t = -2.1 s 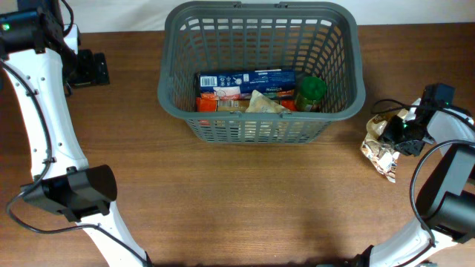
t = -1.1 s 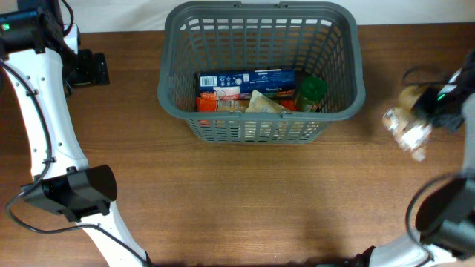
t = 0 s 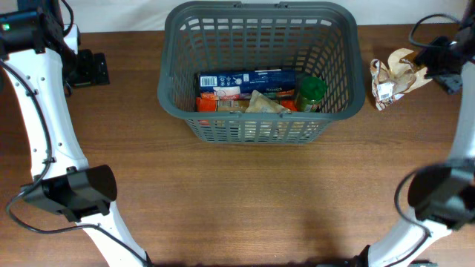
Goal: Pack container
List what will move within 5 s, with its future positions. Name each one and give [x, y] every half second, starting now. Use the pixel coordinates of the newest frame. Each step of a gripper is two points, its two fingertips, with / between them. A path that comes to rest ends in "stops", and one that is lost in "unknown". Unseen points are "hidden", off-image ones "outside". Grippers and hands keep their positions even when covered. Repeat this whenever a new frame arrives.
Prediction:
cream and brown snack bag: [397, 77] [397, 77] [390, 77] [387, 78] [416, 55] [373, 25] [274, 42] [250, 73] [242, 83] stops
robot's right gripper: [415, 65]/[435, 84] [380, 64]/[395, 92] [377, 72]/[390, 99] [380, 90]/[383, 95] [407, 69]/[412, 75] [392, 21]/[400, 25] [250, 81]/[259, 81] [252, 71]/[291, 64] [349, 6]/[400, 7] [464, 150]/outside [416, 142]/outside

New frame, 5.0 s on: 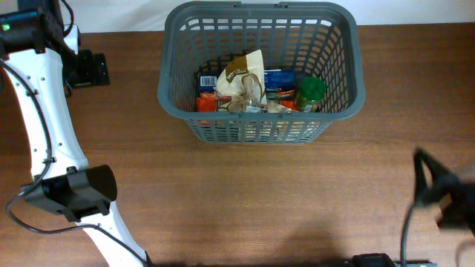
robot's left gripper: [61, 89]/[104, 81] [61, 89]/[104, 81] [61, 89]/[104, 81] [61, 89]/[104, 81] [61, 89]/[104, 81] [61, 89]/[104, 81] [61, 89]/[104, 81] [70, 102]/[113, 95] [46, 87]/[100, 78] [89, 151]/[139, 148] [128, 165]/[170, 170]
robot's right gripper: [420, 147]/outside [395, 92]/[452, 95] [342, 136]/[383, 132] [342, 160]/[383, 155] [332, 168]/[369, 163] stops

